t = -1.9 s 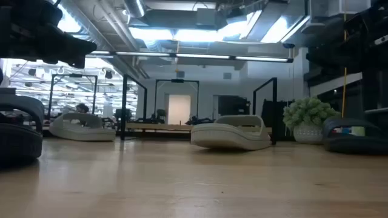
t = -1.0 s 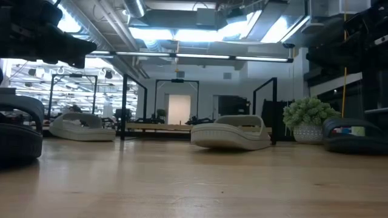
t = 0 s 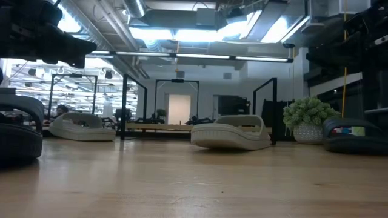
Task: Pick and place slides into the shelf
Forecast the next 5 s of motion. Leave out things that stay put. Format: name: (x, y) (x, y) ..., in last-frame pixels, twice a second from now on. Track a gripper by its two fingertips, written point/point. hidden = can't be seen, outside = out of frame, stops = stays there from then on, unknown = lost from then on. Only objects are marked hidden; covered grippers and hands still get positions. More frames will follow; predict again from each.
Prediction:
robot's left gripper: (95, 48)/(95, 48) (95, 48)/(95, 48) (95, 48)/(95, 48) (95, 48)/(95, 48) (97, 50)/(97, 50) (100, 52)/(100, 52) (99, 51)/(99, 51) (100, 29)/(100, 29) (103, 13)/(103, 13) (104, 31)/(104, 31) (108, 23)/(108, 23)
robot's right gripper: (311, 55)/(307, 57) (311, 55)/(307, 57) (311, 54)/(307, 57) (311, 54)/(307, 57) (311, 55)/(307, 57) (310, 55)/(308, 56) (307, 56)/(307, 56) (300, 40)/(300, 40) (291, 17)/(291, 18) (283, 30)/(283, 30) (274, 34)/(274, 34)

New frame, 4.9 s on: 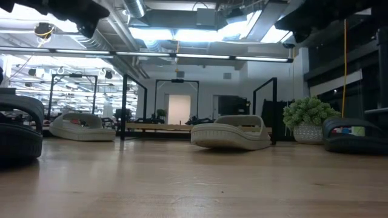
beige slide sandal: (231, 133) (231, 133) (231, 133) (231, 133) (231, 133) (231, 133) (230, 133) (229, 123) (226, 106) (201, 63) (191, 57)
robot's left gripper: (108, 16)/(108, 16) (111, 22)/(111, 22) (106, 18)/(106, 18) (106, 20)/(106, 20) (104, 24)/(104, 24) (103, 26)/(103, 26) (103, 26)/(103, 26) (103, 26)/(103, 26) (104, 26)/(104, 26) (112, 20)/(112, 20) (117, 8)/(117, 8)
robot's right gripper: (275, 28)/(275, 28) (269, 41)/(269, 41) (263, 78)/(263, 79) (259, 100)/(259, 99) (254, 121)/(255, 116) (249, 122)/(251, 119) (249, 121)/(250, 120) (249, 120)/(249, 120) (236, 92)/(236, 92) (213, 53)/(213, 53) (206, 51)/(206, 51)

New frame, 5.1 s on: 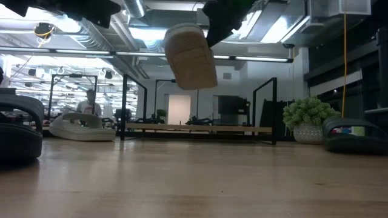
beige slide sandal: (190, 57) (178, 51) (164, 70) (155, 87) (154, 97) (153, 101) (150, 95) (145, 88) (146, 97) (149, 105) (147, 109)
robot's left gripper: (118, 9)/(118, 9) (122, 8)/(122, 8) (119, 32)/(119, 32) (116, 39)/(116, 39) (116, 39)/(116, 39) (116, 39)/(116, 39) (116, 39)/(116, 39) (115, 42)/(115, 42) stops
robot's right gripper: (202, 48)/(202, 48) (187, 46)/(187, 46) (173, 65)/(173, 65) (168, 82)/(168, 82) (164, 88)/(164, 88) (165, 90)/(165, 90) (162, 88)/(162, 88) (156, 69)/(156, 69) (156, 89)/(156, 89) (161, 94)/(161, 94) (159, 97)/(159, 97)

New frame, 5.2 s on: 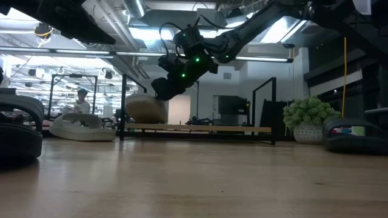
robot's right gripper: (158, 97)/(158, 97) (159, 95)/(159, 95) (158, 100)/(158, 100) (156, 100)/(157, 100) (155, 101)/(158, 100) (153, 97)/(157, 96) (153, 97)/(158, 95) (152, 95)/(157, 93) (151, 92)/(155, 90) (159, 69)/(164, 68) (184, 48)/(184, 48)

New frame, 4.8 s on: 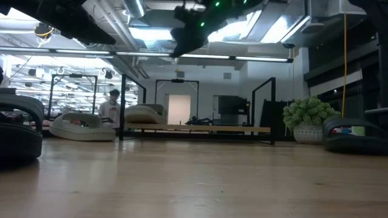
robot's left gripper: (114, 42)/(114, 42) (114, 42)/(114, 42) (114, 42)/(114, 42) (112, 43)/(112, 43) (95, 50)/(95, 50) (92, 48)/(92, 48) (94, 52)/(94, 52) (101, 60)/(101, 60) (98, 80)/(98, 80) (92, 87)/(92, 87) (78, 77)/(78, 77)
robot's right gripper: (175, 55)/(176, 54) (192, 54)/(192, 54) (205, 41)/(205, 41) (220, 40)/(220, 40) (222, 42)/(222, 42) (222, 45)/(222, 46) (221, 40)/(221, 41) stops

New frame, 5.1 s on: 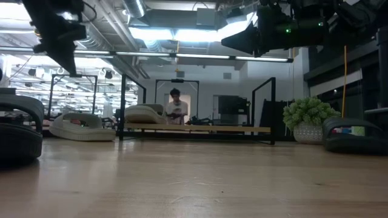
robot's left gripper: (74, 73)/(74, 73) (64, 71)/(64, 71) (72, 66)/(72, 66) (60, 61)/(60, 61) (61, 63)/(61, 63) (74, 34)/(74, 34) (61, 39)/(61, 39) (65, 38)/(65, 38) (79, 38)/(79, 38) outside (125, 12)/(125, 12)
robot's right gripper: (221, 42)/(221, 43) (221, 43)/(221, 44) (221, 46)/(221, 47) (221, 49)/(222, 49) (221, 48)/(221, 48) (221, 45)/(221, 45) (221, 39)/(221, 39) (221, 35)/(221, 36) (222, 30)/(222, 31) (223, 36)/(223, 36) (223, 36)/(223, 37)

